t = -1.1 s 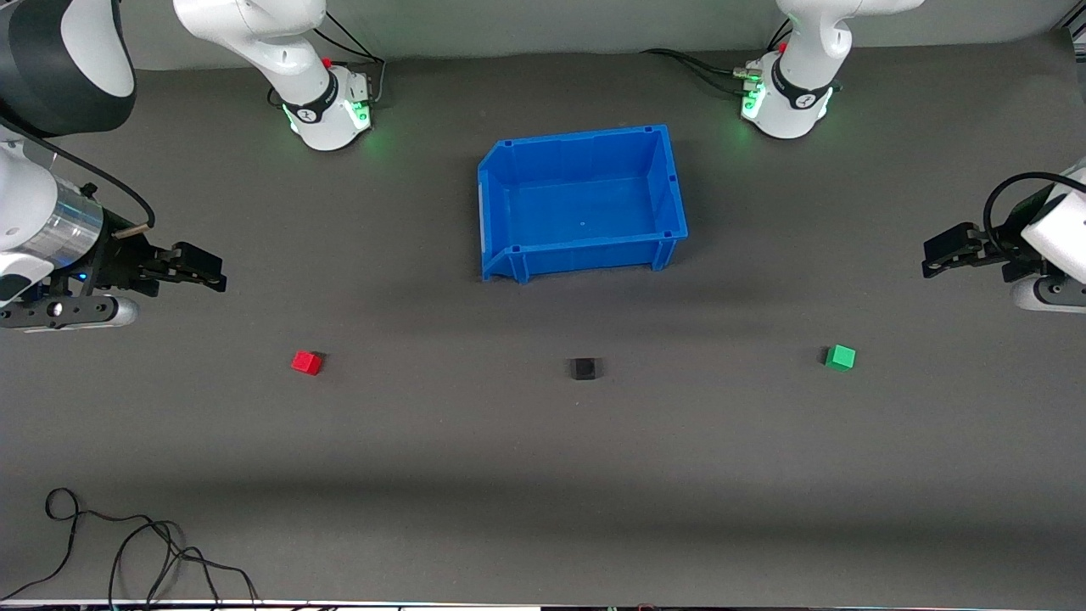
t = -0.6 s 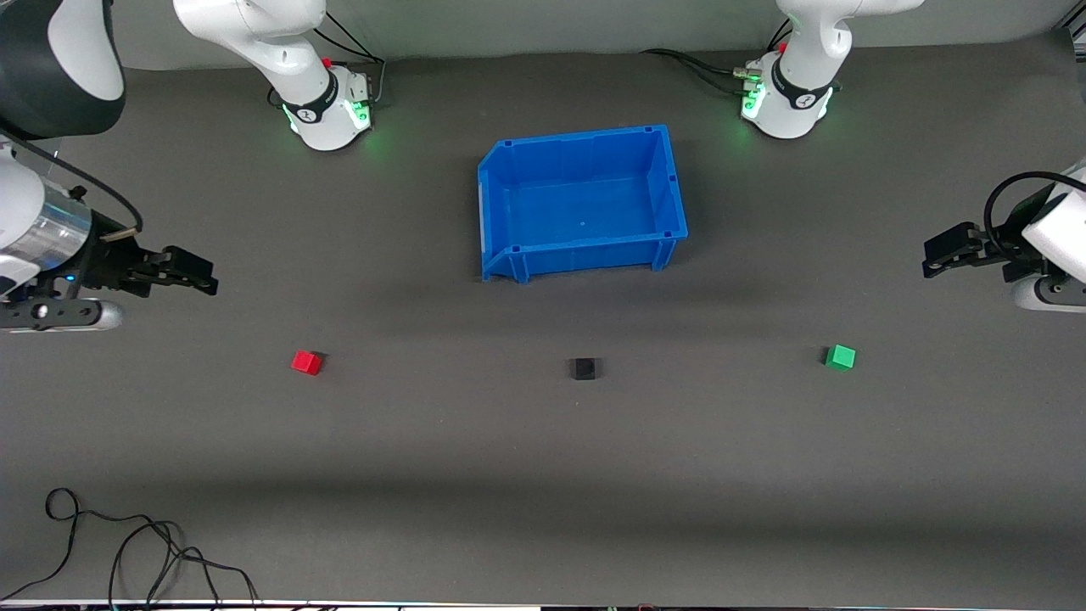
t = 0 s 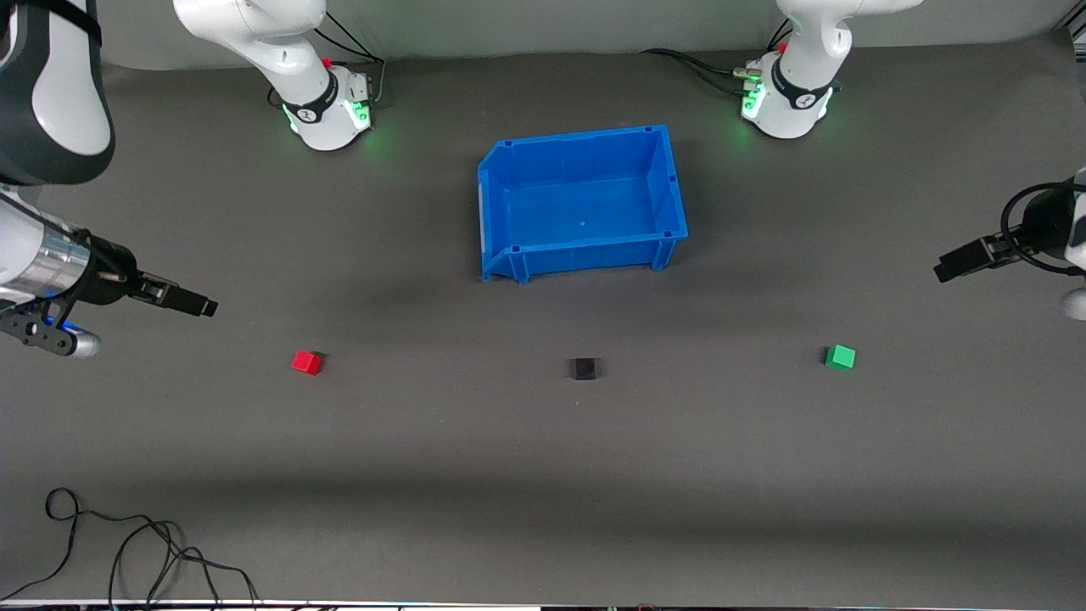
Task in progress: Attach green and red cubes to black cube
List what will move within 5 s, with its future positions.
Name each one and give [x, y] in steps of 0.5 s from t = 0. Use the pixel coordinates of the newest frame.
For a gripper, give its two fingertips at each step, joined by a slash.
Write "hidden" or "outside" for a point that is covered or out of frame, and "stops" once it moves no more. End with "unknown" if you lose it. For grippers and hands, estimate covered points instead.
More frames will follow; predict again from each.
red cube: [307, 363] [307, 363] [307, 363] [307, 363] [307, 363] [307, 363] [312, 363] [356, 363] [461, 369] [537, 379] [563, 372]
green cube: [840, 356] [840, 356] [840, 356] [840, 356] [840, 356] [840, 356] [840, 356] [840, 356] [840, 361] [837, 377] [755, 392]
robot's left gripper: [939, 276]/[1004, 257] [980, 291]/[1004, 236] [978, 314]/[980, 254] [923, 346]/[916, 293] [888, 371]/[876, 324] [852, 390]/[841, 345] [846, 389]/[842, 345] [843, 380]/[841, 345] [845, 373]/[845, 356] [849, 392]/[846, 373] [762, 404]/[756, 385]
robot's right gripper: [167, 291]/[214, 309] [213, 285]/[246, 325] [258, 307]/[275, 355] [301, 325]/[307, 368] [298, 332]/[304, 372] [304, 348]/[307, 370] [310, 354]/[313, 372] [355, 352]/[360, 371] [460, 358]/[464, 377] [535, 371]/[538, 389] [560, 364]/[562, 382]

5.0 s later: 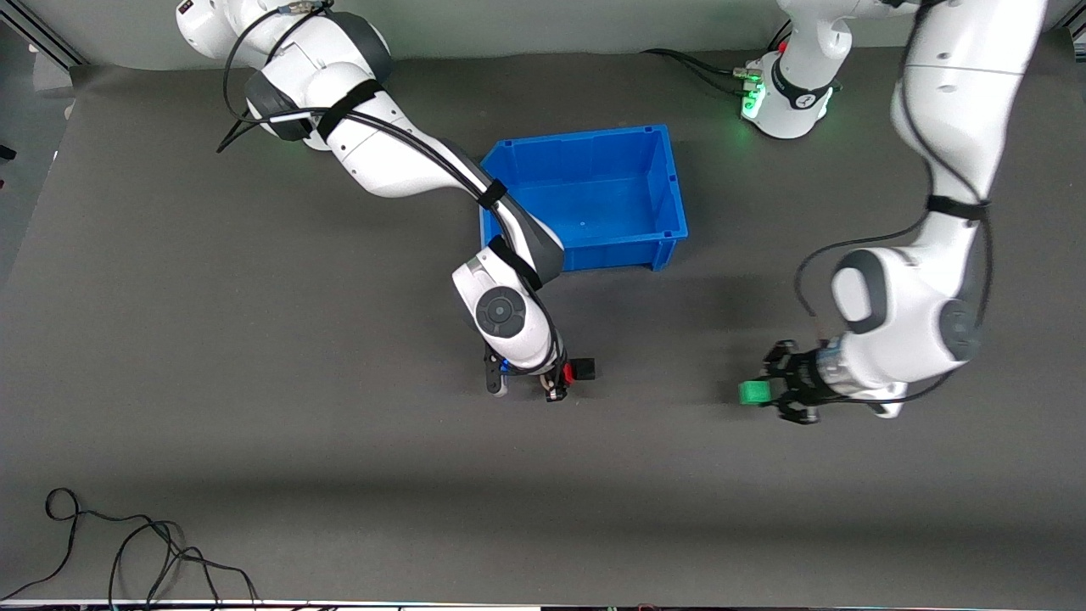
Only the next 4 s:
green cube: [755, 392] [681, 386] [630, 373] [610, 367] stops
robot's left gripper: [762, 404]/[756, 385] [686, 397]/[680, 379] [634, 383]/[629, 366] [615, 376]/[610, 359] [611, 378]/[605, 358] [653, 409]/[642, 365] [780, 411]/[787, 362] [876, 350]/[911, 314] [907, 306]/[968, 300]
robot's right gripper: [560, 364]/[562, 382] [561, 364]/[562, 382] [563, 364]/[565, 382] [564, 364]/[565, 382] [563, 355]/[565, 389] [544, 355]/[549, 401] [420, 353]/[444, 399] [282, 327]/[321, 360] [162, 300]/[217, 313]

